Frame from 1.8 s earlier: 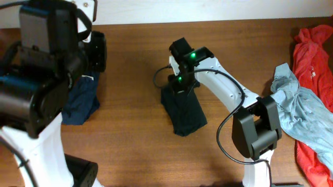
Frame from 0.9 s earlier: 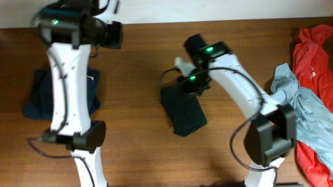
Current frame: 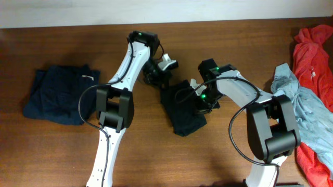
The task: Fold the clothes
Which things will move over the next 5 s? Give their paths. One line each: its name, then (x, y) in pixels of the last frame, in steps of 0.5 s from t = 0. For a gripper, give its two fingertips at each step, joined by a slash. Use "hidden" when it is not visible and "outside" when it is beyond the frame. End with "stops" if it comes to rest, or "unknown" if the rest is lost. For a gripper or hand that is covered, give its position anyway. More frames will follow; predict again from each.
robot's left gripper: (169, 93)/(169, 93) (166, 98)/(166, 98) (165, 98)/(165, 98) (164, 98)/(164, 98) (162, 99)/(162, 99) stops
robot's right gripper: (193, 114)/(194, 114) (206, 121)/(206, 121) (196, 114)/(196, 114) (173, 118)/(173, 118) (180, 134)/(180, 134) (179, 133)/(179, 133) (178, 112)/(178, 112) (190, 134)/(190, 134) (195, 115)/(195, 115) (198, 115)/(199, 115) (210, 119)/(211, 119)

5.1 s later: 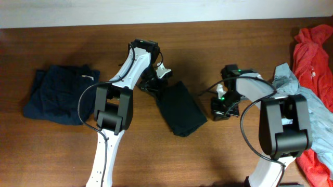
folded black garment: (181, 110) (176, 107) (176, 107) (176, 107) (178, 109) (189, 114) (197, 103) stops
robot's left gripper: (161, 99)/(161, 99) (155, 72)/(157, 72) (91, 21)/(104, 22) (108, 46)/(120, 52) (123, 70)/(130, 74) (123, 71)/(130, 75) (124, 70)/(133, 75) (132, 83)/(140, 81) (155, 102)/(165, 99) (155, 106)/(169, 100) (168, 108)/(181, 103)
robot's right gripper: (215, 120)/(215, 120) (223, 99)/(224, 99) (227, 89)/(230, 89) (207, 99)/(210, 100) (176, 116)/(176, 116) (200, 124)/(200, 124) (210, 100)/(210, 100) (203, 94)/(203, 94) (200, 108)/(200, 108) (199, 110)/(199, 110) (199, 110)/(199, 110)

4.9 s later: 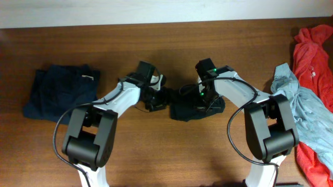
folded black garment: (197, 103) (197, 103) (197, 103) (197, 102) (197, 102) (198, 103) (199, 103) (193, 100) (178, 93) (163, 86) (124, 79)
robot's left gripper: (165, 106)/(179, 102) (175, 107)/(184, 103) (178, 108)/(179, 107) (179, 108)/(179, 107) (176, 110)/(180, 108) (174, 110)/(180, 106) (182, 111)/(187, 109) (184, 108)/(188, 106) (181, 107)/(182, 107) (163, 88)/(164, 88) (115, 83)/(116, 83)
robot's right gripper: (199, 110)/(199, 110) (199, 110)/(199, 110) (199, 111)/(199, 111) (212, 98)/(212, 98) (209, 100)/(210, 100) (209, 100)/(210, 100) (210, 101)/(210, 101) (210, 101)/(210, 101) (211, 104)/(211, 104) (219, 87)/(219, 87) (220, 89)/(220, 89)

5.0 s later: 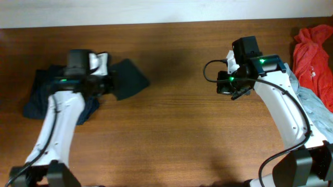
folded black garment: (124, 79) (82, 84) (58, 94) (52, 98) (47, 103) stops
robot's left gripper: (115, 83)/(116, 83) (73, 89)/(73, 89) (48, 98)/(49, 98) (43, 110)/(43, 110) (25, 123)/(36, 111) (17, 105)/(17, 105) (40, 110)/(40, 110) (44, 102)/(47, 100) (69, 94)/(69, 94) (67, 80)/(70, 79) (55, 72)/(69, 73)
robot's right gripper: (220, 89)/(220, 89) (220, 90)/(220, 90) (220, 90)/(220, 90) (220, 91)/(221, 91) (221, 91)/(221, 91) (221, 92)/(221, 92) (221, 92)/(221, 92) (221, 92)/(221, 92) (221, 92)/(221, 92) (221, 89)/(221, 89) (239, 58)/(242, 58)

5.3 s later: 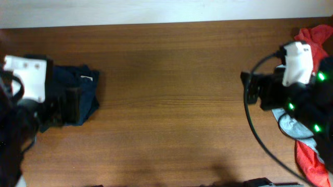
robot's left gripper: (35, 89)/(77, 91) (34, 105)/(77, 108) (38, 112)/(80, 115) (38, 113)/(80, 115) (38, 113)/(80, 115) (38, 113)/(80, 115) (38, 113)/(80, 115) (38, 113)/(80, 115) (47, 80)/(88, 90) (75, 91)/(108, 99) (91, 113)/(119, 120)
robot's right gripper: (241, 75)/(275, 71) (245, 85)/(281, 79) (249, 89)/(285, 84) (263, 107)/(300, 108) (240, 126)/(269, 127) (232, 126)/(257, 126) stops

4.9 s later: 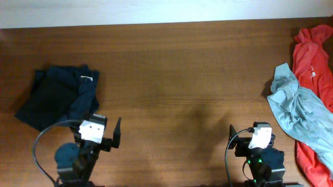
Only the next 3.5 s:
robot's left gripper: (88, 112)/(117, 118) (94, 119)/(121, 125) (99, 118)/(127, 126) stops

